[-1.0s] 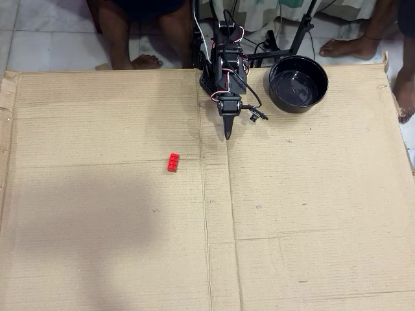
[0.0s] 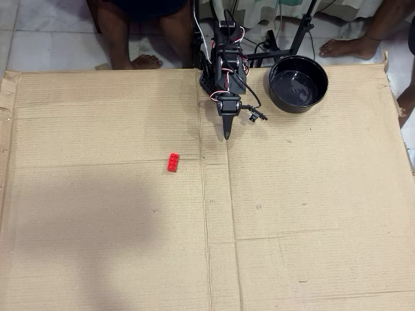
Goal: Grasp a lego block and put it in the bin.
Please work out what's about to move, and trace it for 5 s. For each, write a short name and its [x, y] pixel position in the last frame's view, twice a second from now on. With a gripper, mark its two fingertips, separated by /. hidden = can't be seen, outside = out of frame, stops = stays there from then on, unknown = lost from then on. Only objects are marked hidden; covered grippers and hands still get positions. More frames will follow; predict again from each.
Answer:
black robot gripper: [227, 139]/[227, 137] [227, 139]/[227, 137] [215, 140]/[226, 135] [191, 149]/[207, 146] [167, 157]/[188, 157] [157, 146]/[178, 150] [160, 151]/[180, 155] [159, 158]/[180, 162] [167, 159]/[179, 162] [169, 159]/[179, 162] [187, 152]/[198, 154]

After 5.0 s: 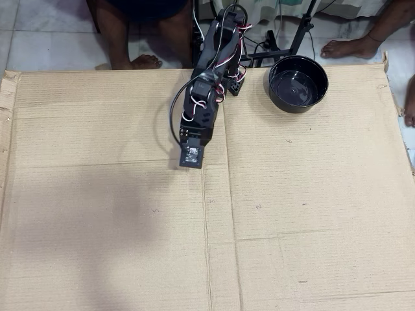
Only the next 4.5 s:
red lego block: hidden [231, 146] [264, 118] [297, 89] [298, 93] [298, 96] stops
black robot gripper: [187, 152]/[198, 154] [224, 144]/[235, 142] [258, 120]/[265, 113] [292, 95]/[295, 84] [283, 108]/[290, 97] [274, 121]/[284, 111] [266, 135]/[279, 124] [224, 144]/[244, 141] [226, 143]/[226, 139] [224, 139]/[224, 137]

